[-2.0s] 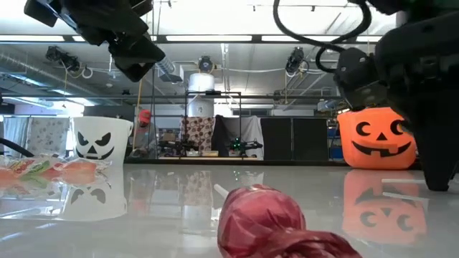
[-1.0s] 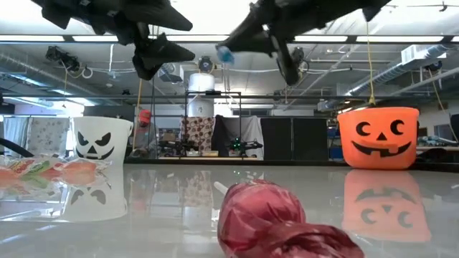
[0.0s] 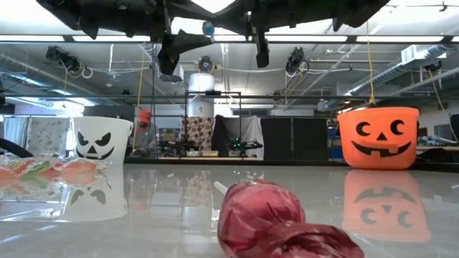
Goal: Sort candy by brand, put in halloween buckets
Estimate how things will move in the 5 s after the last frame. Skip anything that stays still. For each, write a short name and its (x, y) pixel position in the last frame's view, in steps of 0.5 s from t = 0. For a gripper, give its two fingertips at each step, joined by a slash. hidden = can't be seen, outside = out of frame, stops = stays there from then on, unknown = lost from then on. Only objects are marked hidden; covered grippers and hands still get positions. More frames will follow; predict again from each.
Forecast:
blue lollipop: (208, 29) (206, 29) (198, 43) (153, 82) (112, 112) hidden hidden hidden hidden hidden hidden
robot's left gripper: (215, 41)/(216, 19) (217, 31)/(217, 17) (215, 35)/(215, 26) (145, 92)/(149, 88) (111, 109)/(118, 108) (97, 138)/(105, 138) (97, 134)/(112, 134) (122, 72)/(133, 66) (144, 49)/(150, 39) (157, 60)/(161, 50) (166, 74)/(167, 63)
robot's right gripper: (206, 22)/(206, 22) (206, 16)/(206, 16) (207, 19)/(208, 24) (210, 58)/(216, 71) (224, 91)/(230, 102) (237, 104)/(243, 115) (241, 107)/(246, 118) (276, 118)/(283, 127) (339, 127)/(347, 136) outside outside

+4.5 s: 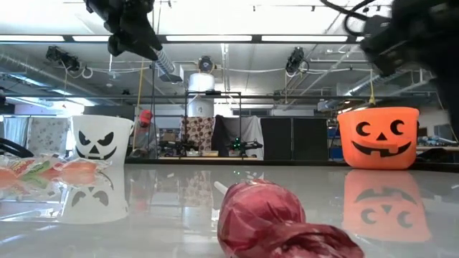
red lollipop: hidden hidden hidden hidden (379, 82) (371, 138) (391, 171) (397, 176) (397, 176) (396, 176) (364, 153)
green candy in clear wrapper: hidden hidden hidden hidden (349, 104) (346, 150) (359, 172) (361, 175) (361, 175) (358, 175) (354, 175)
teal candy in clear wrapper: hidden hidden hidden hidden (422, 176) (422, 176) (426, 176) (427, 176) (427, 176) (429, 177) (436, 178)
robot's left gripper: (157, 60)/(161, 50) (166, 74)/(167, 63) (184, 79)/(185, 64) (184, 79)/(186, 64) (199, 54)/(199, 35) (200, 52)/(201, 32) (195, 58)/(196, 38) (187, 66)/(188, 49) (176, 76)/(176, 60) (178, 74)/(178, 58) (178, 73)/(179, 57)
robot's right gripper: outside outside outside outside (392, 102)/(392, 103) (323, 128)/(323, 128) (353, 186)/(355, 187) (331, 138)/(343, 151) (387, 161)/(390, 170) (381, 171)/(382, 180) (353, 154)/(353, 156)

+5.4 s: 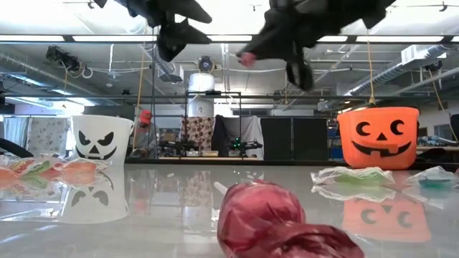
red lollipop: (247, 59) (238, 43) (228, 27) (209, 43) (189, 58) (170, 73) (110, 112) hidden hidden hidden hidden
robot's left gripper: (210, 42)/(211, 23) (219, 43)/(224, 20) (224, 39)/(230, 17) (232, 25)/(234, 10) (232, 23)/(233, 16) (172, 74)/(176, 71) (111, 113)/(117, 113) (99, 126)/(114, 129) (137, 77)/(146, 70) (152, 55)/(156, 39) (150, 56)/(150, 39)
robot's right gripper: (240, 61)/(240, 61) (228, 35)/(228, 36) (227, 26)/(227, 26) (227, 18)/(227, 18) (227, 17)/(227, 19) (238, 44)/(242, 56) (243, 65)/(248, 76) (246, 74)/(252, 85) (274, 88)/(280, 101) (403, 100)/(424, 114) outside

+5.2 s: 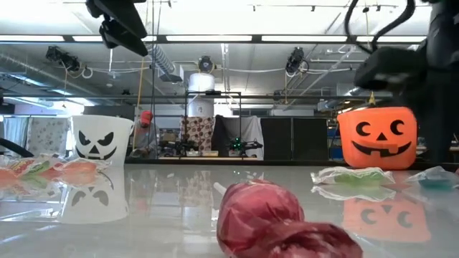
pink and white lollipop: hidden (437, 176) (434, 176) (434, 176) (429, 178) (365, 127) (263, 40) hidden hidden hidden (184, 46)
green candy in clear wrapper: (353, 176) (341, 176) (335, 175) (335, 175) (333, 176) (330, 176) (326, 175) stops
teal candy in clear wrapper: (434, 177) (407, 179) (400, 178) (400, 178) (396, 179) (396, 179) (399, 178) stops
robot's left gripper: (146, 55)/(145, 38) (136, 52)/(131, 34) (140, 53)/(138, 37) (140, 53)/(139, 38) (145, 53)/(144, 40) (164, 34)/(164, 17) outside (218, 5)/outside (220, 8)/outside (222, 3)/outside (182, 48)/(188, 44)
robot's right gripper: (443, 166)/outside (405, 162)/(428, 169) (432, 130)/(432, 138) outside outside (338, 128)/(338, 128) (235, 33)/(235, 33) (220, 19)/(220, 19) (217, 10)/(217, 10) (217, 12)/(217, 12) (233, 58)/(240, 66)

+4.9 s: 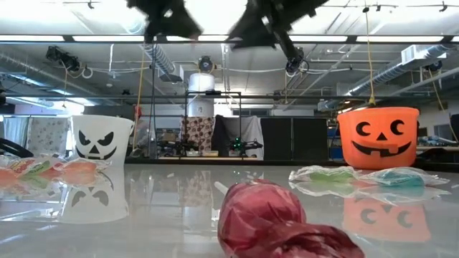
pink and white lollipop: (194, 39) (147, 74) hidden hidden hidden hidden hidden hidden hidden hidden hidden
red lollipop: (274, 222) (274, 222) (274, 222) (274, 222) (274, 222) (274, 222) (278, 222) (285, 223) (224, 105) (188, 37) (181, 24)
robot's left gripper: (196, 39)/(201, 33) (144, 74)/(150, 74) (116, 113)/(124, 112) (106, 125)/(119, 123) (132, 81)/(142, 75) (139, 51)/(133, 33) (114, 72)/(104, 55) (117, 70)/(110, 52) (139, 52)/(132, 32) (172, 18)/outside (179, 17)/(180, 6)
robot's right gripper: (224, 41)/(229, 48) (246, 79)/(254, 87) (246, 87)/(253, 94) (244, 87)/(250, 95) (234, 94)/(240, 106) (218, 70)/(231, 119) (155, 179)/(225, 232) (241, 255)/(246, 257) (191, 79)/(191, 79) (187, 30)/(187, 30) (176, 15)/(176, 15)

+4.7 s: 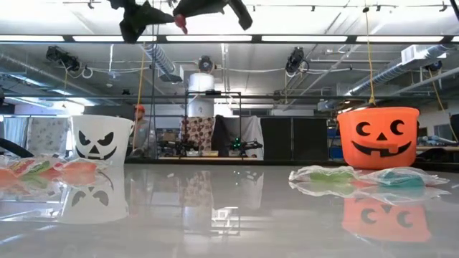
red lollipop: (181, 23) (181, 24) (157, 58) hidden hidden hidden hidden hidden hidden hidden hidden
robot's left gripper: (176, 21)/(177, 0) (180, 10)/(180, 8) (163, 41)/(163, 40) (124, 82)/(125, 82) (111, 116)/(113, 116) (110, 115)/(120, 115) (131, 87)/(137, 81) (151, 63)/(152, 53) (147, 62)/(147, 50) (148, 65)/(149, 54) (170, 36)/(170, 21)
robot's right gripper: (178, 16)/(178, 16) (176, 16)/(176, 16) (174, 18)/(184, 27) (192, 54)/(206, 62) (210, 81)/(222, 85) (235, 99)/(244, 104) (303, 88)/(306, 96) outside outside outside (368, 123)/(365, 123)

